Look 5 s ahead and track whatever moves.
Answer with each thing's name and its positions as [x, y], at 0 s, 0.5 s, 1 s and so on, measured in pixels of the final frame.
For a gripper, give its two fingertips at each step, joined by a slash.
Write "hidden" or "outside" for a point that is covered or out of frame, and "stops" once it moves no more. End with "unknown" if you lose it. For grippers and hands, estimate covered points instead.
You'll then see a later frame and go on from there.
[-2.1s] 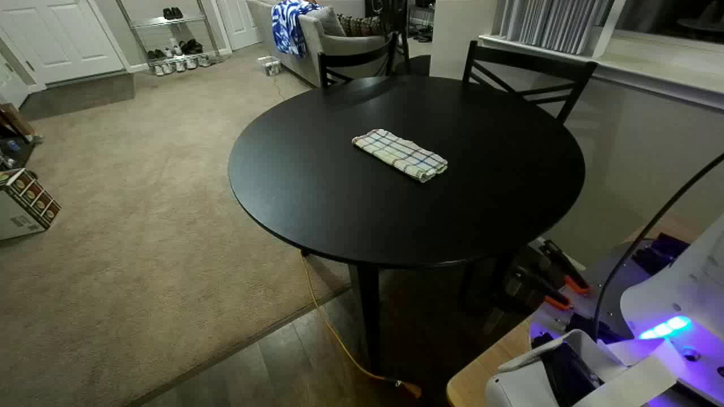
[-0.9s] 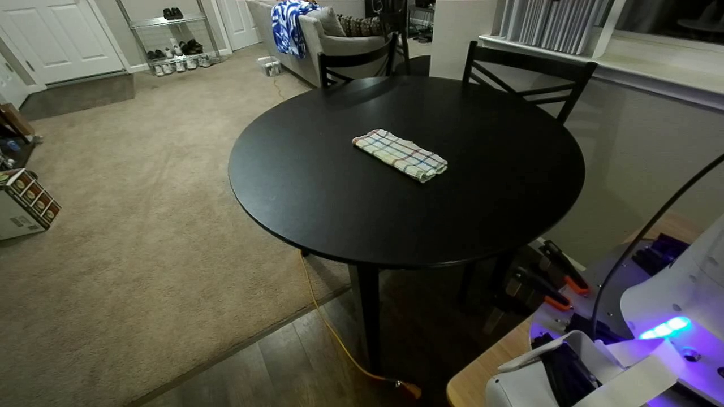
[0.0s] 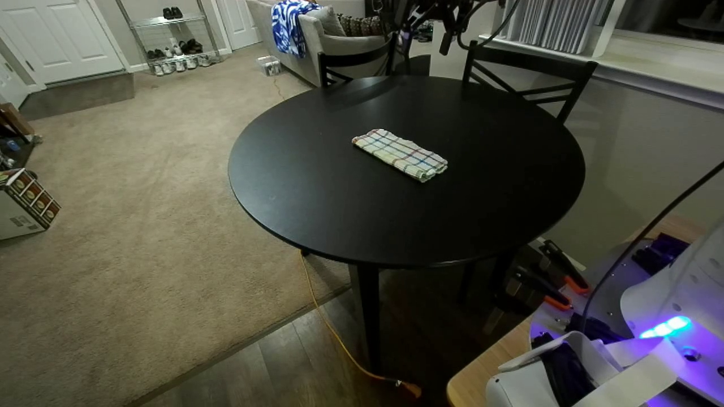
gripper: [442, 54]/[407, 53] [435, 56]/[401, 55] [427, 64]/[394, 63] [427, 72]/[395, 71] [427, 72]/[395, 70] [425, 79]/[392, 77] [417, 112]/[387, 112] [409, 128]/[382, 129] [404, 132]/[378, 133] [401, 135]/[375, 136] [399, 136]/[373, 136]

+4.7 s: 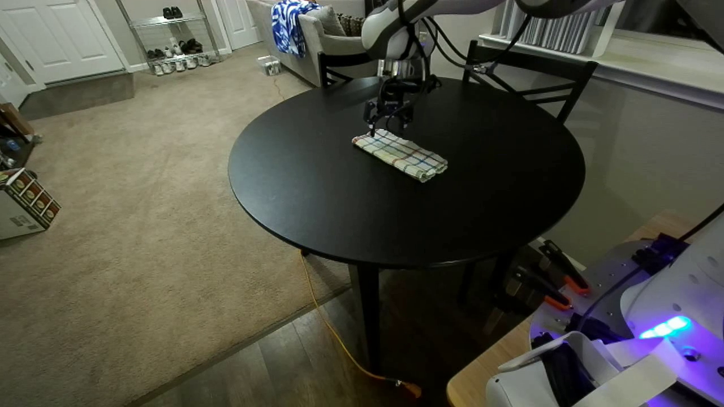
gripper: [400, 136]/[374, 137] [398, 136]/[373, 137] [399, 138]/[374, 138] [399, 132]/[374, 132] [397, 132]/[372, 132] [395, 132]/[370, 132] [389, 125]/[364, 126] stops

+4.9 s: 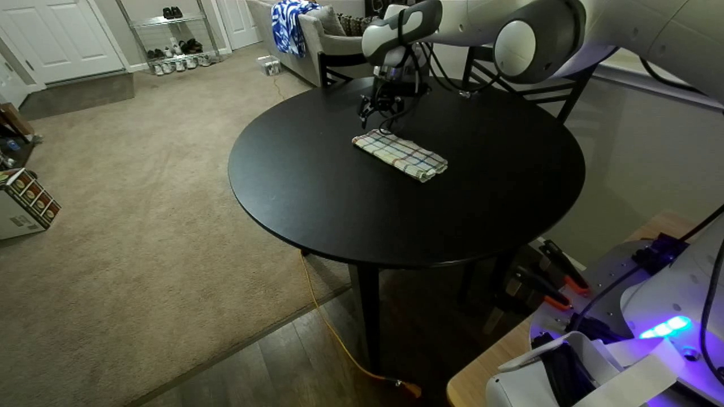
gripper: [389, 128]/[365, 128] [391, 129]/[368, 128] [394, 131]/[371, 130] [394, 137]/[372, 137] [389, 145]/[370, 145] [385, 144]/[373, 144] [392, 144]/[370, 144] [393, 142]/[370, 142] [393, 137]/[370, 137] [395, 133]/[372, 134] [397, 131]/[373, 132]

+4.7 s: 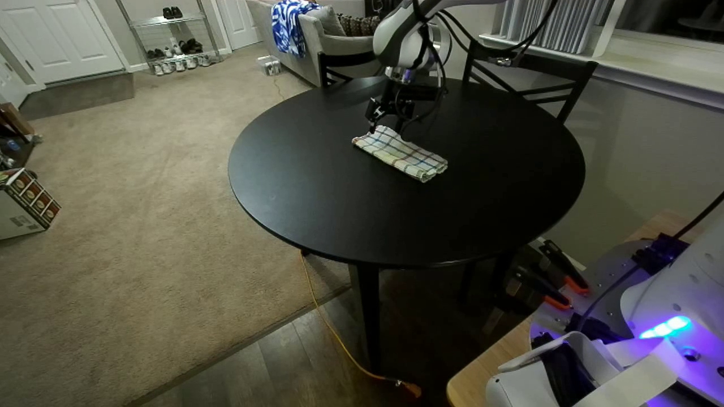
gripper: [396, 132]/[373, 133] [396, 130]/[373, 131] [391, 134]/[376, 135] [388, 137]/[379, 137] [393, 133]/[373, 134] [393, 132]/[369, 133] [392, 132]/[368, 133] [388, 129]/[365, 130] [386, 130]/[363, 131] [381, 133]/[367, 133] [376, 126]/[374, 126]

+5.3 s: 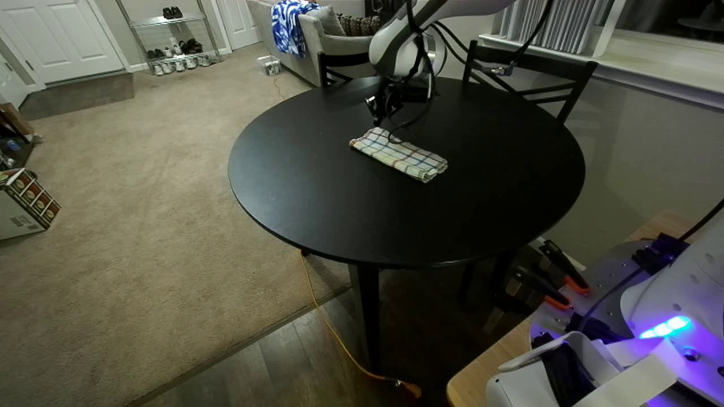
gripper: [376, 126]/[376, 126] [381, 128]/[372, 128] [386, 126]/[366, 126] [389, 128]/[365, 128] [385, 132]/[368, 132] [379, 131]/[374, 131] [377, 131]/[376, 131] [378, 125]/[377, 125] [385, 120]/[385, 120] [374, 133]/[373, 133] [365, 144]/[364, 144]

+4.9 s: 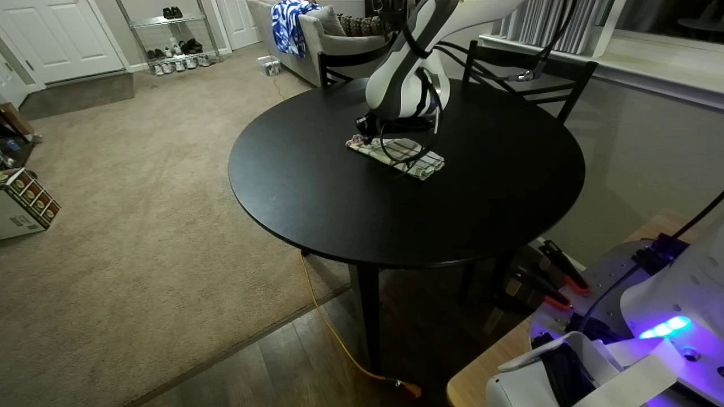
gripper: [366, 143]/[366, 143] [364, 143]/[363, 143] [368, 118]/[367, 118] [379, 114]/[372, 114] [381, 118]/[377, 118] [388, 127]/[371, 126] [392, 127]/[367, 125] [390, 129]/[365, 126] [390, 135]/[365, 132] [386, 138]/[365, 136] [378, 139]/[370, 138]

